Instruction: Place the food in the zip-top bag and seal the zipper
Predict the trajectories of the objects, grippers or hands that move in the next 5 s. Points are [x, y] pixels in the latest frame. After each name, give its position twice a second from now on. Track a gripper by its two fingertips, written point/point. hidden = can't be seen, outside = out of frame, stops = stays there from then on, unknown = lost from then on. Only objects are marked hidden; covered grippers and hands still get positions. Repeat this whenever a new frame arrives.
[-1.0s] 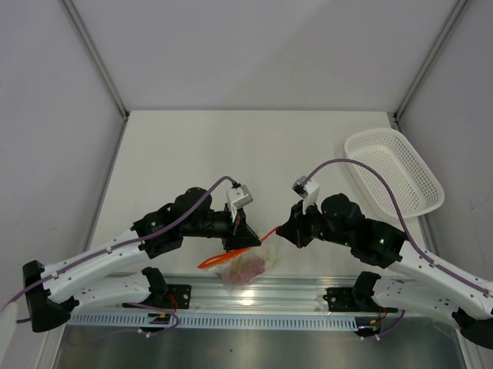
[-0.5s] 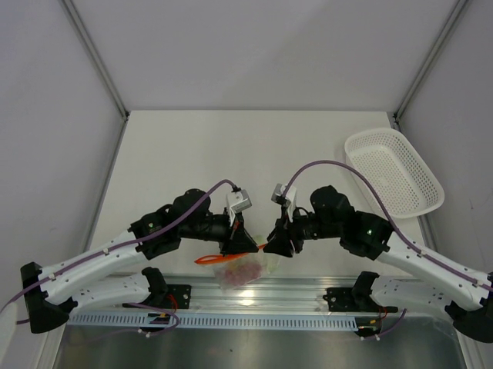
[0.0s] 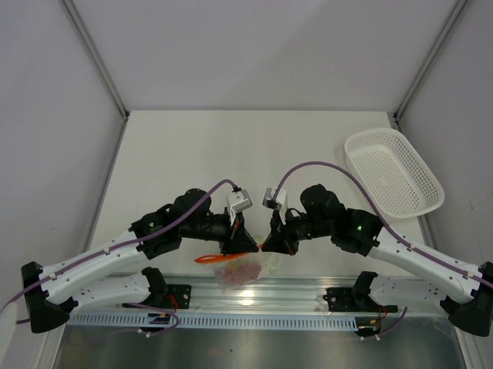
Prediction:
clear zip-top bag with orange zipper: [243, 264] [245, 262] [254, 260] [255, 259] [254, 257] [253, 238] [252, 195] [251, 179] stops
red grape bunch: [243, 273] [242, 269] [247, 268] [250, 268] [251, 267] [255, 252] [251, 206] [246, 174] [244, 170] stops
yellow-green mango: [233, 268] [233, 264] [237, 259] [240, 258] [240, 258] [241, 250] [238, 219] [231, 194] stops
white cauliflower with green leaves: [261, 263] [263, 263] [269, 261] [273, 261] [271, 259] [272, 246] [268, 215] [257, 189] [255, 184] stops
robot's left gripper: [258, 248]/[258, 248] [249, 247]/[249, 248] [227, 249]/[227, 250] [211, 251]/[211, 251] [196, 241]/[215, 252] [170, 224]/[191, 233] [182, 226]/[200, 239] [187, 230]/[204, 244] [191, 229]/[208, 243] [194, 235]/[211, 247] [208, 242]/[227, 246]
robot's right gripper: [262, 247]/[262, 247] [269, 244]/[269, 244] [279, 239]/[279, 239] [283, 237]/[283, 237] [281, 235]/[281, 235] [274, 207]/[274, 207] [271, 160]/[271, 160] [279, 162]/[279, 162] [272, 163]/[291, 167] [280, 167]/[305, 168] [284, 211]/[311, 212]

